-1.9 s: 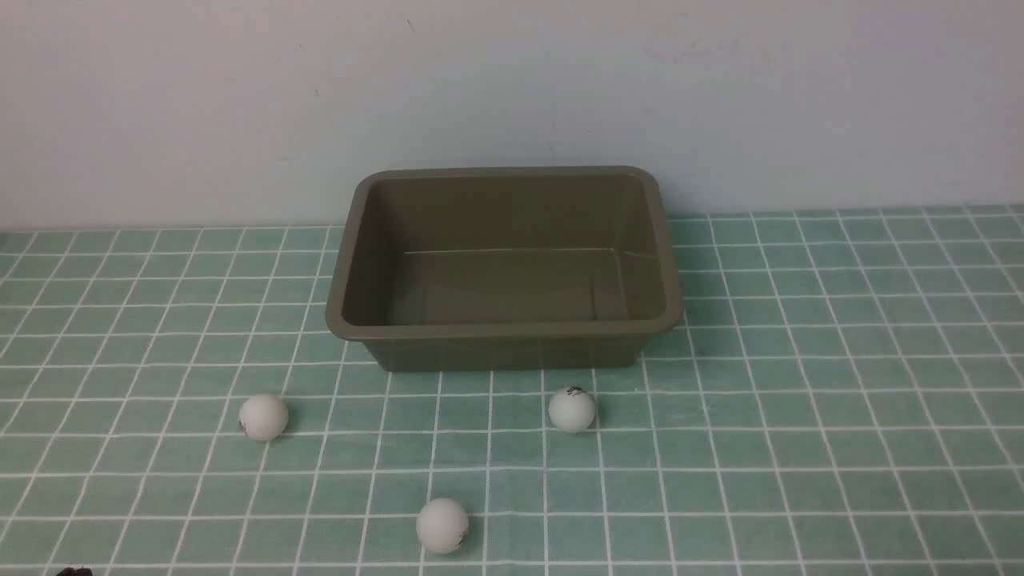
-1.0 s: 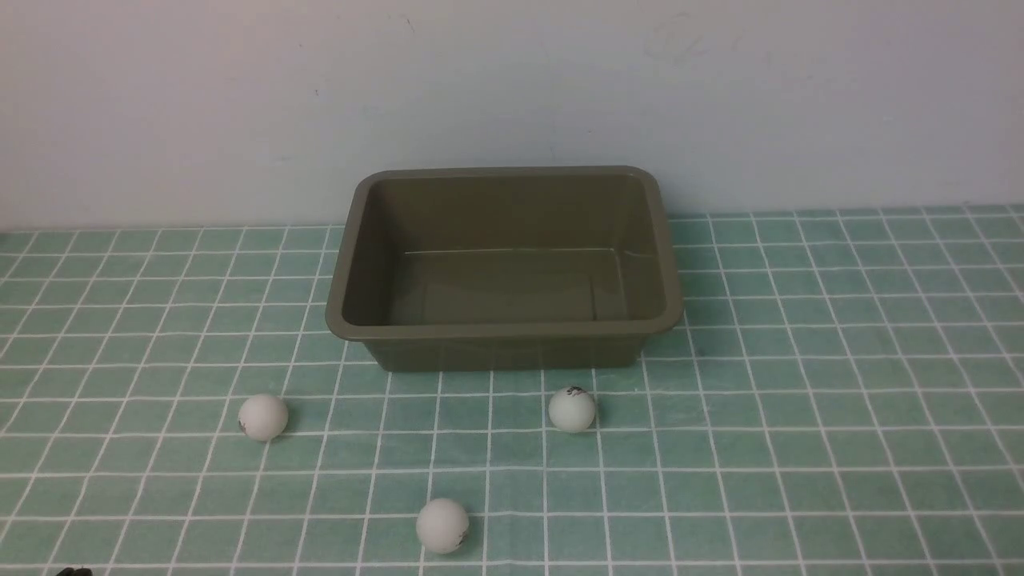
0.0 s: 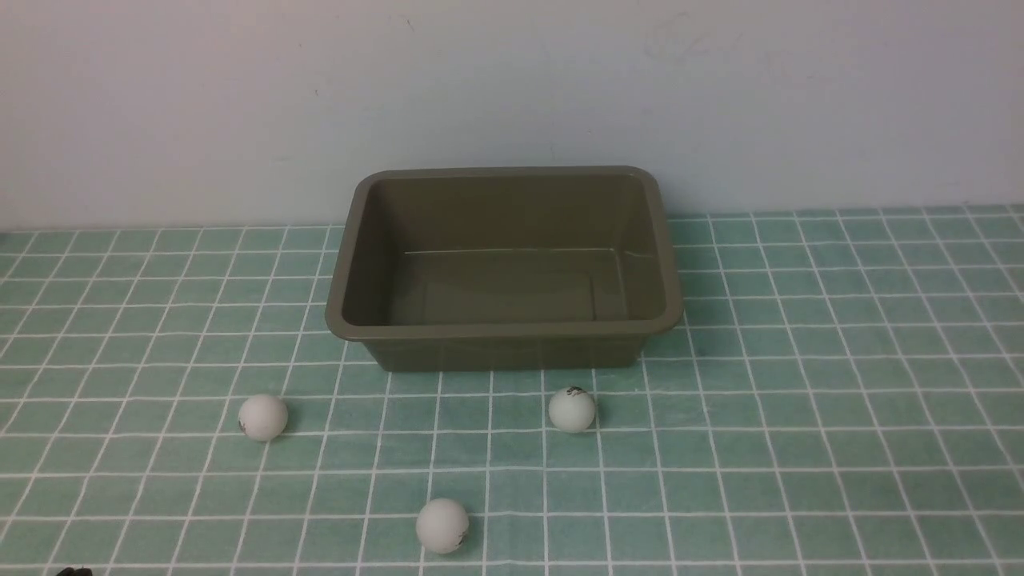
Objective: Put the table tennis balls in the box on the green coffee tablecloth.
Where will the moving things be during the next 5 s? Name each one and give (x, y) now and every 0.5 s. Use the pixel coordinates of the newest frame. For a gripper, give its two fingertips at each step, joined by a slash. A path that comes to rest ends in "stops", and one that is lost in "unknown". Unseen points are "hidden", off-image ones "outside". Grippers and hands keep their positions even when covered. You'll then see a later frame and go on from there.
robot's right gripper: outside outside outside outside outside outside (740, 275)/(741, 275) (648, 335)/(649, 335) (570, 362)/(570, 362) (576, 418)/(577, 417) (541, 429)/(547, 428)

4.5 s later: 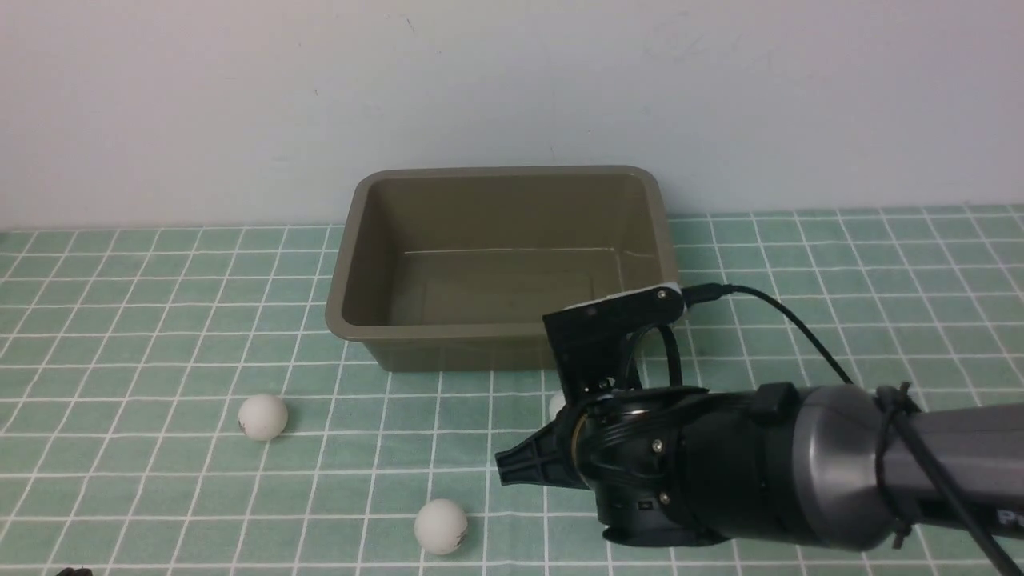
white table tennis ball: (573, 410) hidden hidden hidden hidden hidden hidden hidden hidden (534, 365) (566, 217)
robot's right gripper: (576, 418)/(577, 417) (541, 429)/(547, 428) (537, 423)/(607, 417) (539, 390)/(613, 386) (537, 411)/(608, 402) (548, 405)/(617, 396) (537, 416)/(601, 406) (556, 413)/(598, 405) (491, 437)/(535, 423) (509, 274)/(560, 261) (552, 206)/(597, 200)

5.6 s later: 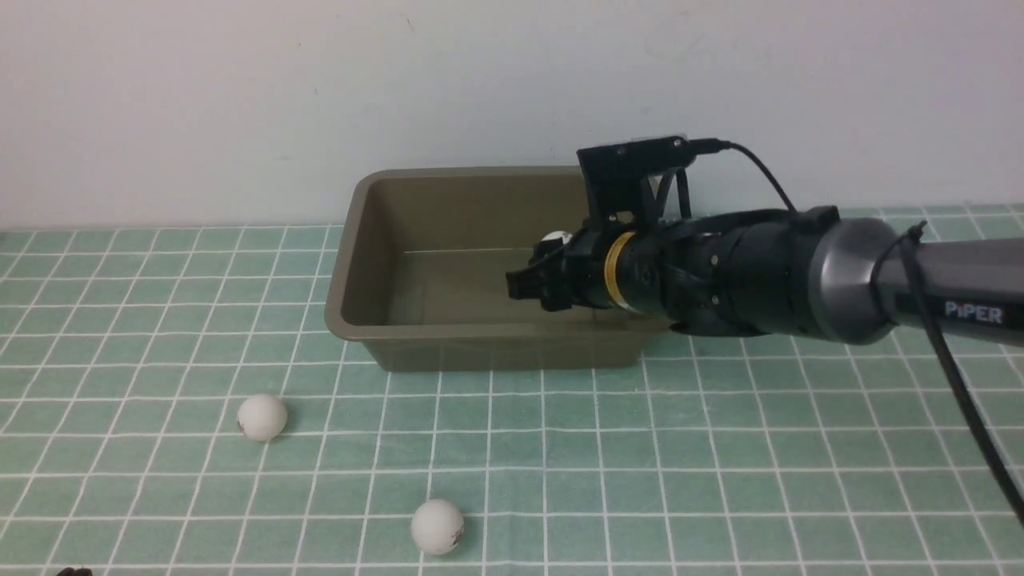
white table tennis ball: (558, 251) hidden hidden hidden (533, 336) (544, 334) stops
robot's right gripper: (537, 262)/(577, 253) (531, 261)/(573, 247) (538, 204)/(584, 191) (885, 27)/(895, 25) (863, 301)/(864, 300) (844, 314)/(844, 314) outside outside outside outside outside

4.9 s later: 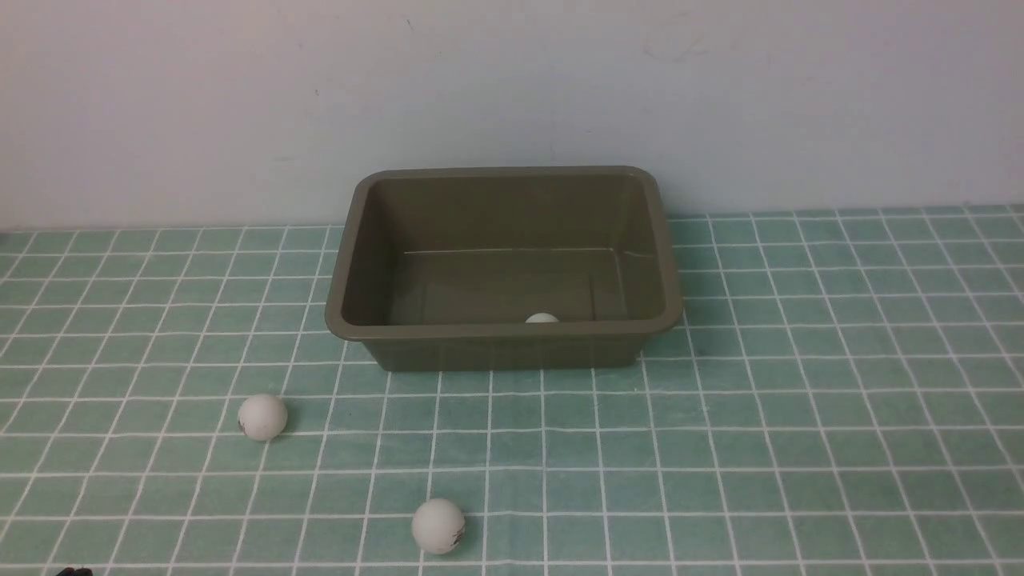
robot's left gripper: outside outside outside (90, 572)/(90, 572) (33, 504)/(33, 504) outside (26, 321)/(26, 321) (120, 361)/(120, 361) (165, 367)/(215, 373) (205, 363)/(268, 370) (234, 387)/(293, 395)

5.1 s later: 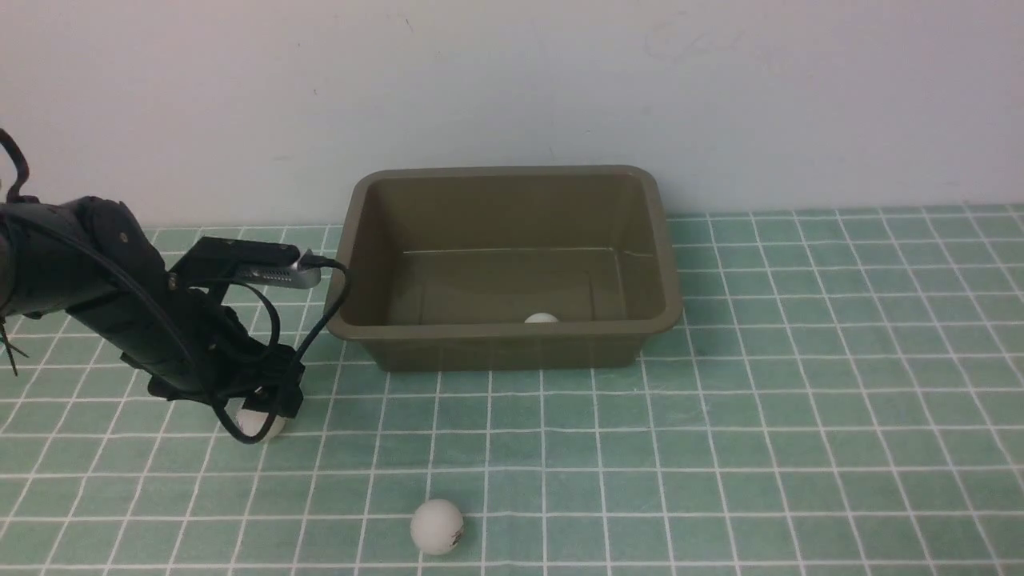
white table tennis ball: (262, 418) (253, 410) (253, 361) (359, 279) (416, 264) (428, 285) (451, 308) (482, 306) (507, 308) (518, 308) (524, 306)
robot's left gripper: (238, 391)/(296, 400) (253, 411)/(289, 416) (216, 336)/(256, 341) (372, 215)/(410, 227) (411, 262)/(445, 273) (418, 259)/(452, 271) (410, 239)/(455, 259) (443, 288)/(488, 305) (390, 475)/(428, 507) (422, 476)/(464, 513) (424, 472)/(469, 512)

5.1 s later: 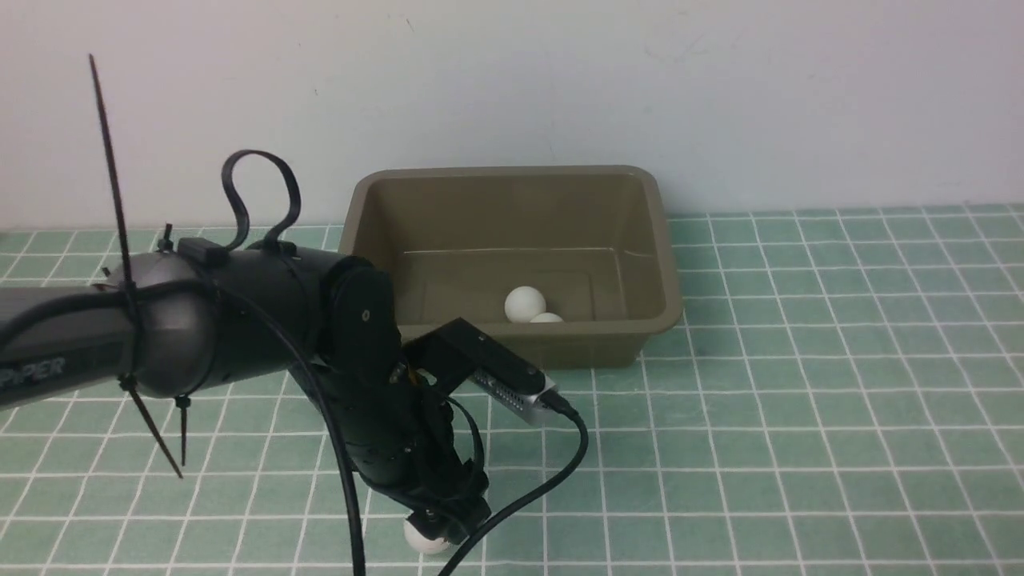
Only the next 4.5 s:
white table tennis ball: (430, 528) hidden hidden hidden hidden hidden (434, 301) (449, 309) (483, 320) (495, 316)
robot's left gripper: (424, 481)/(469, 521) (420, 519)/(461, 556) (418, 517)/(448, 545) (467, 232)/(500, 262) (442, 233)/(473, 254) (442, 269)/(480, 296) (398, 159)/(415, 170) outside (232, 68)/(232, 68) (11, 415)/(11, 415)

